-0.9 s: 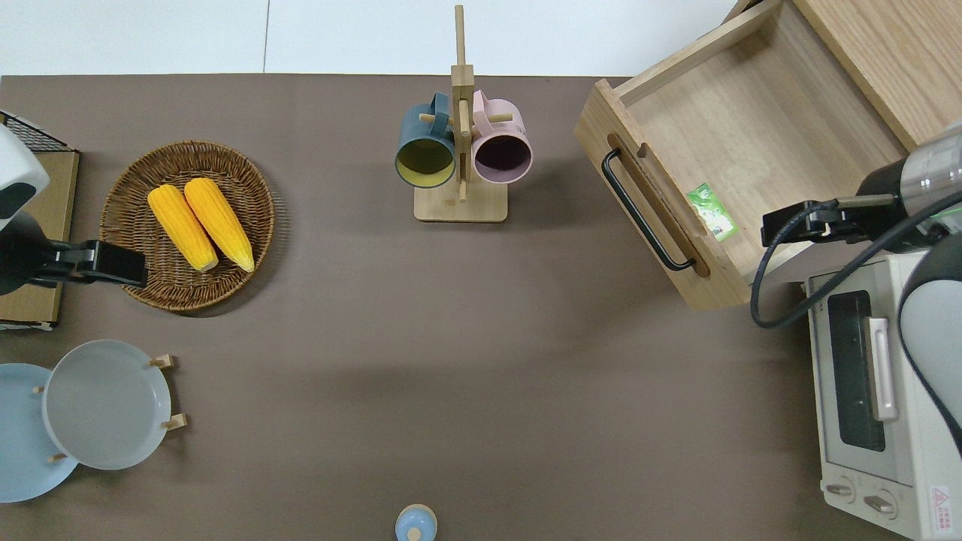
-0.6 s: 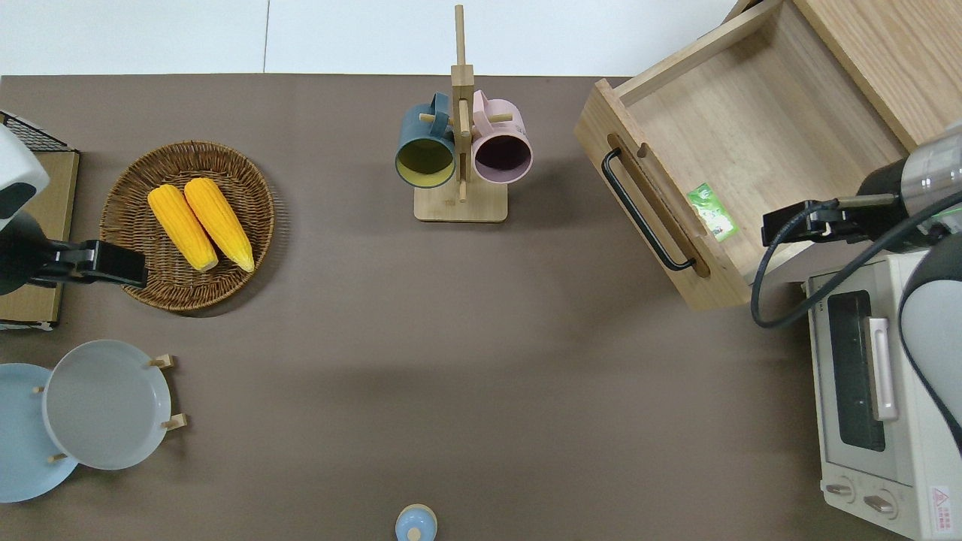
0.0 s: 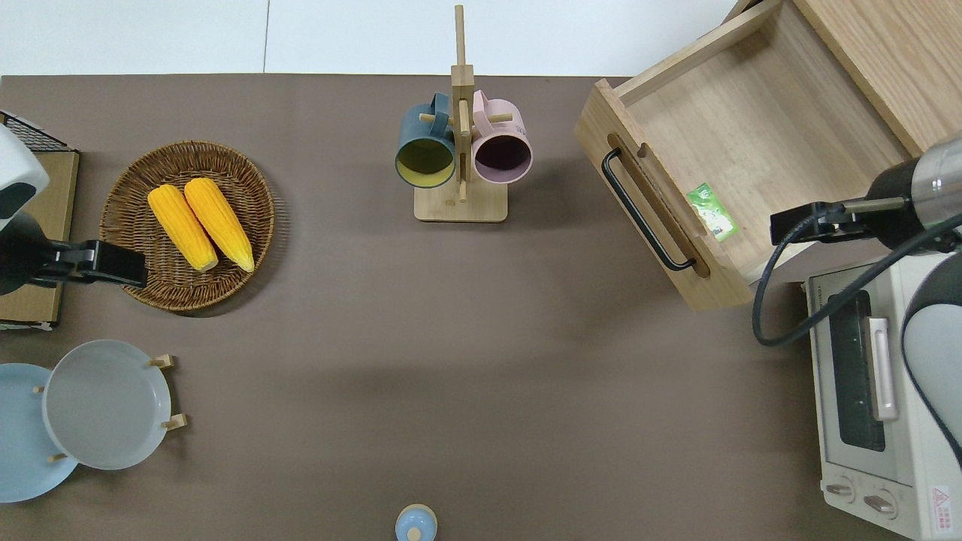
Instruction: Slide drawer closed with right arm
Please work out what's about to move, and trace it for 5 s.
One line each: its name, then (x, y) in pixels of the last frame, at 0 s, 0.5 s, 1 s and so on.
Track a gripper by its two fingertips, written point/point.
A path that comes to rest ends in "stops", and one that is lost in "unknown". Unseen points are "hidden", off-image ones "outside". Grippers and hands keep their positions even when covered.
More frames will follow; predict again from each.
wooden drawer with black handle: (740, 155) (740, 155) (740, 155) (740, 155) (740, 155) (740, 155) (740, 155) (740, 155) (740, 155) (747, 151) (757, 145)
right gripper: (771, 219)/(773, 239) (782, 219)/(784, 239) (816, 218)/(816, 237) (787, 217)/(787, 236) (687, 238)/(686, 258) (613, 254)/(611, 274) (571, 253)/(568, 270) (580, 233)/(584, 248) (610, 212)/(617, 225) (640, 196)/(647, 210) (668, 183)/(676, 196)

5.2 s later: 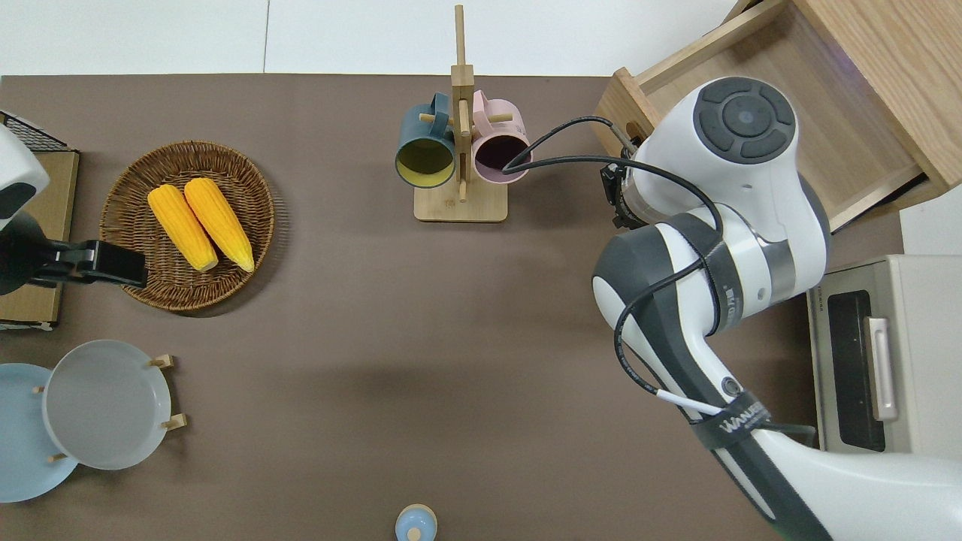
wooden drawer with black handle: (761, 143) (795, 123) (829, 103) (860, 85) (875, 76) (887, 69) stops
right gripper: (679, 177)/(687, 191) (716, 158)/(724, 172) (754, 139)/(761, 152) (786, 121)/(794, 135) (802, 113)/(810, 126) (814, 106)/(821, 120) (810, 108)/(818, 121) (769, 146)/(776, 160) (735, 194)/(739, 210) (725, 230)/(727, 248) (719, 236)/(721, 254)

